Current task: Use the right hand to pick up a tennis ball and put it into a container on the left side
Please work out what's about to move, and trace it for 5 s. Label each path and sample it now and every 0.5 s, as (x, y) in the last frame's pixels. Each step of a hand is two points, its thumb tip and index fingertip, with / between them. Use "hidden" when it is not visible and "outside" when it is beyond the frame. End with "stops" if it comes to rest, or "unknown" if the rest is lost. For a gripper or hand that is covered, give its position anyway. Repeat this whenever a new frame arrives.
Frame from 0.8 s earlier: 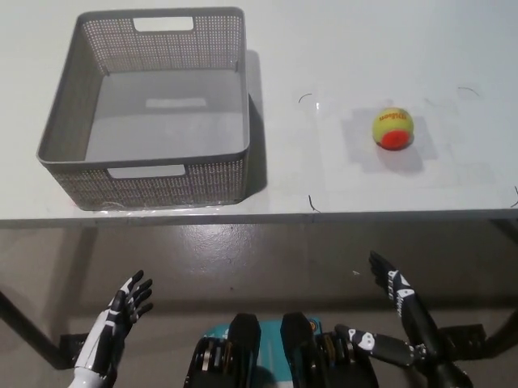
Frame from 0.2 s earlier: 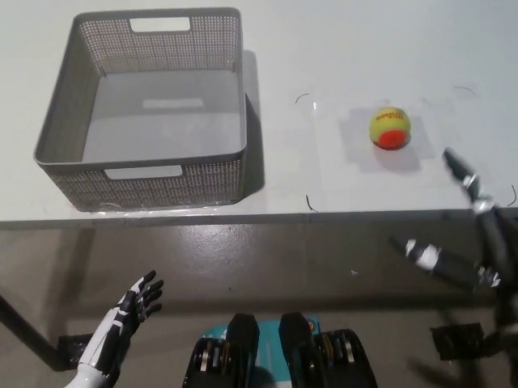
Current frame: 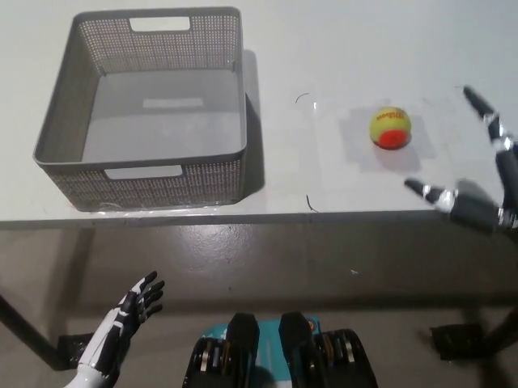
yellow and orange tennis ball: (393, 128) (393, 128) (393, 128) (393, 128) (393, 128) (393, 128) (393, 128) (393, 128) (392, 128) (399, 115) (365, 56)
left robot hand: (132, 293)/(155, 273) (131, 299)/(155, 279) (130, 303)/(153, 283) (128, 303)/(152, 284) (128, 303)/(151, 284) (128, 303)/(152, 284) (128, 303)/(152, 284) (128, 307)/(153, 286) (128, 310)/(153, 291) (127, 311)/(152, 291) (125, 316)/(150, 296)
right robot hand: (406, 182)/(465, 88) (399, 96)/(442, 25) (396, 67)/(424, 5) (394, 101)/(414, 45) (388, 135)/(406, 87) (385, 139)/(401, 91) (379, 150)/(394, 99) (374, 154)/(386, 102) (377, 146)/(383, 107) (381, 127)/(394, 92) (343, 65)/(359, 44)

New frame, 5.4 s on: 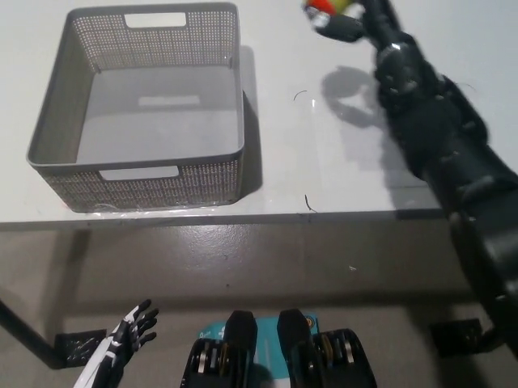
yellow and orange tennis ball: (329, 0) (207, 2) (142, 44) (150, 69) (134, 112) (99, 139) (105, 132) (102, 134) stops
left robot hand: (125, 322)/(149, 301) (125, 327)/(151, 306) (128, 324)/(153, 305) (129, 319)/(155, 300) (131, 317)/(157, 296) (132, 314)/(157, 293) (131, 314)/(157, 293) (129, 314)/(155, 293) (123, 309)/(149, 288) (115, 300)/(141, 280) (113, 296)/(139, 275)
right robot hand: (305, 7)/(321, 0) (183, 15)/(194, 0) (119, 62)/(125, 18) (129, 81)/(133, 30) (145, 106)/(152, 46) (184, 89)/(202, 40) (259, 0)/(287, 0) (303, 84)/(349, 25) (351, 221)/(400, 147) (355, 285)/(392, 230) (351, 314)/(383, 260)

